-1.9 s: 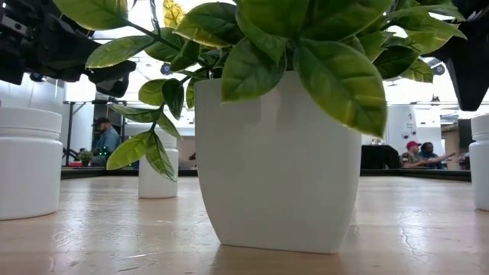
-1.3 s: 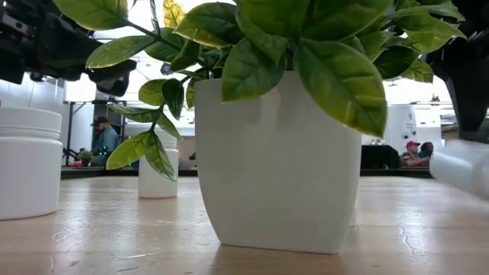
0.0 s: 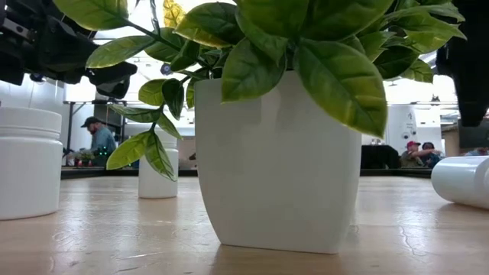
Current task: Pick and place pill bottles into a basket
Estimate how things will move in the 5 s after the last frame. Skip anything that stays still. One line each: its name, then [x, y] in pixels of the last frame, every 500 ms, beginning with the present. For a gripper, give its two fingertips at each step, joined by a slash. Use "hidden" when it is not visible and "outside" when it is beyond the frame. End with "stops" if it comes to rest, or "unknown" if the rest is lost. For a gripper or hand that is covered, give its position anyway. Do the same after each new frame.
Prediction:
right gripper: [470, 126]/[487, 118] [471, 141]/[487, 135] [452, 156]/[487, 149] [448, 161]/[487, 154] [451, 144]/[481, 144] [447, 126]/[485, 121] [442, 111]/[487, 104] [426, 110]/[487, 106] [405, 108]/[485, 109] [404, 104]/[480, 111] [419, 108]/[482, 114]

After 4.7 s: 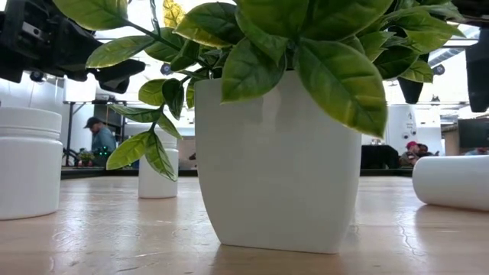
right gripper: [411, 103]/[479, 112] [425, 111]/[483, 116] [439, 120]/[487, 120] [447, 124]/[487, 124] [438, 149]/[487, 148] [440, 173]/[487, 168] [438, 178]/[486, 172] [435, 184]/[483, 177] [426, 187]/[476, 179] [417, 186]/[467, 178] [406, 183]/[455, 177]

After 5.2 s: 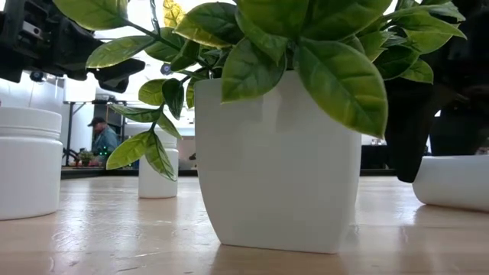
white pill bottle: [465, 183] [468, 183] [471, 182] [474, 182] [468, 181] [440, 160] hidden hidden hidden hidden hidden
left gripper: [145, 64]/[123, 89] [144, 66]/[123, 91] [145, 66]/[123, 91] [146, 66]/[123, 90] [146, 66]/[123, 90] [146, 66]/[123, 90] [147, 61]/[124, 86] [150, 53]/[126, 79] [175, 39]/[155, 60] [191, 37]/[174, 55] outside
right gripper: [406, 182]/[452, 176] [412, 189]/[457, 180] [423, 191]/[464, 182] [434, 193]/[471, 183] [431, 192]/[466, 182] [396, 167]/[444, 162] [355, 124]/[403, 124] [321, 80]/[355, 82] [278, 50]/[312, 52] [256, 34]/[290, 37] outside

